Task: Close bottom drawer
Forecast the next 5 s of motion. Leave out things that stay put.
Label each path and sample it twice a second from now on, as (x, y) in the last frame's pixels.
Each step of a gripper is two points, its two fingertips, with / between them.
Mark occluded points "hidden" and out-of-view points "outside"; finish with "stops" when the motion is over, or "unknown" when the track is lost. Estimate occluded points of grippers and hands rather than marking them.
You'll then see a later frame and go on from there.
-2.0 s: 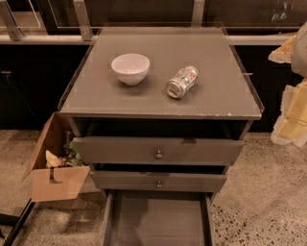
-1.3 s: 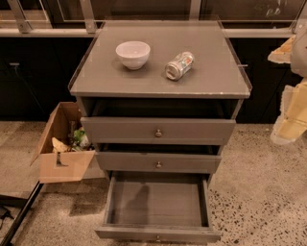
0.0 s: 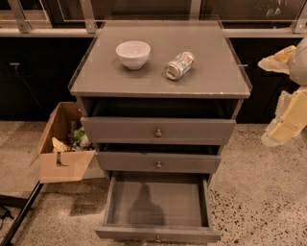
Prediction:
robot gripper: (259, 64)/(264, 142) (252, 78)/(256, 156) (241, 96)/(244, 170) (232, 113)/(232, 185) (228, 123)/(224, 192) (222, 130)/(218, 195) (215, 137)/(213, 199) (212, 141)/(211, 201) (211, 141)/(210, 202) (207, 148)/(206, 208) (205, 160)/(200, 216)

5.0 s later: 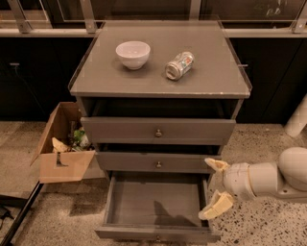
robot gripper: (205, 160)/(200, 216) (202, 170)/(195, 223) (200, 178)/(190, 229) (198, 186)/(187, 235) (197, 194)/(183, 240) (191, 204)/(184, 230) (186, 215)/(184, 220) (186, 218)/(185, 222) (186, 223)/(186, 227) (187, 231)/(188, 234) (187, 237)/(187, 241)

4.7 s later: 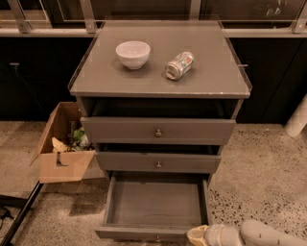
gray bottom drawer: (158, 207) (158, 207) (158, 207) (158, 207) (158, 207) (158, 206) (158, 199) (158, 193) (158, 192) (158, 189) (158, 186)
robot gripper: (188, 233)/(188, 236) (186, 239)/(187, 243) (185, 241)/(186, 244) (185, 241)/(186, 244) (183, 240)/(184, 243) (181, 237)/(182, 240) (179, 227)/(180, 231) (178, 218)/(179, 222) (178, 216)/(179, 220) (178, 211)/(179, 215) (178, 207)/(180, 210)

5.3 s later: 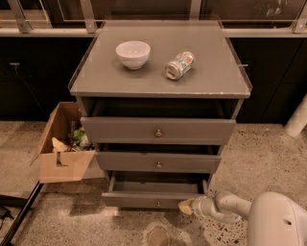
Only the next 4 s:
gray bottom drawer: (158, 184) (158, 181) (158, 178) (158, 177) (158, 177) (158, 177) (158, 175) (158, 173) (158, 172)
robot gripper: (179, 205)/(180, 208) (179, 200)/(181, 204) (180, 195)/(181, 199) (180, 193)/(181, 196) (180, 194)/(181, 197) (180, 194)/(181, 197) (184, 190)/(177, 201) (189, 186)/(173, 206) (194, 186)/(176, 208)

